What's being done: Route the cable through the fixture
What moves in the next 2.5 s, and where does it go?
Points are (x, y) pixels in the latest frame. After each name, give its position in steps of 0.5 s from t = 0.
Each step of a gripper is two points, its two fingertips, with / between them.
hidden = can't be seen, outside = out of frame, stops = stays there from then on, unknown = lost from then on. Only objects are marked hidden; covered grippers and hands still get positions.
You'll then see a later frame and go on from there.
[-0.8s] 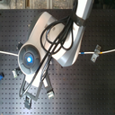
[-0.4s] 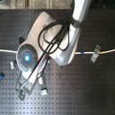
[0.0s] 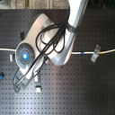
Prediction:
robot's right gripper: (41, 57)/(42, 56) (41, 56)/(42, 55) (38, 48)/(38, 48) (35, 47)/(36, 47) (36, 48)/(37, 47) (34, 46)/(34, 46)

